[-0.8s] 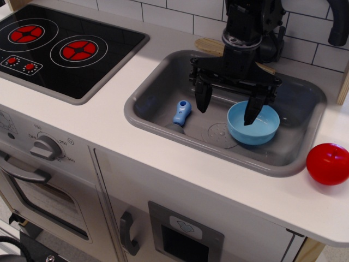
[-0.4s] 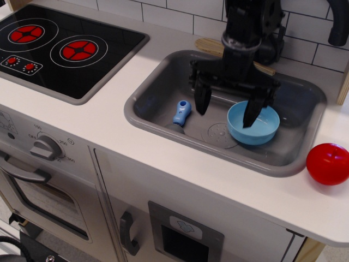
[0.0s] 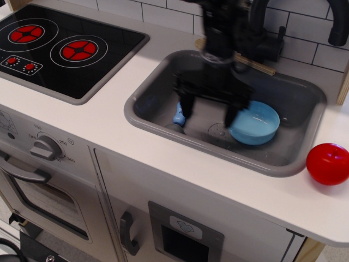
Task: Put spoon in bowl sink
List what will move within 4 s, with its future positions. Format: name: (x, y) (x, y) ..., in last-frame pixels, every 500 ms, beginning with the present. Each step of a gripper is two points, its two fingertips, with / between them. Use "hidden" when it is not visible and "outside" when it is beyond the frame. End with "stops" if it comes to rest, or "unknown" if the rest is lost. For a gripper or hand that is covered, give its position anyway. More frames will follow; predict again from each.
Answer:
gray spoon with blue handle: (178, 121) (178, 121) (179, 121) (179, 122) (172, 110) (170, 90) (203, 77) (236, 80) (257, 90)
black robot gripper: (186, 117)/(227, 127) (166, 106)/(204, 116) (171, 115)/(206, 123) (173, 117)/(200, 125) (166, 105)/(189, 110) (163, 82)/(184, 85) (195, 68)/(216, 70) (227, 70)/(249, 71) (249, 78)/(271, 80)

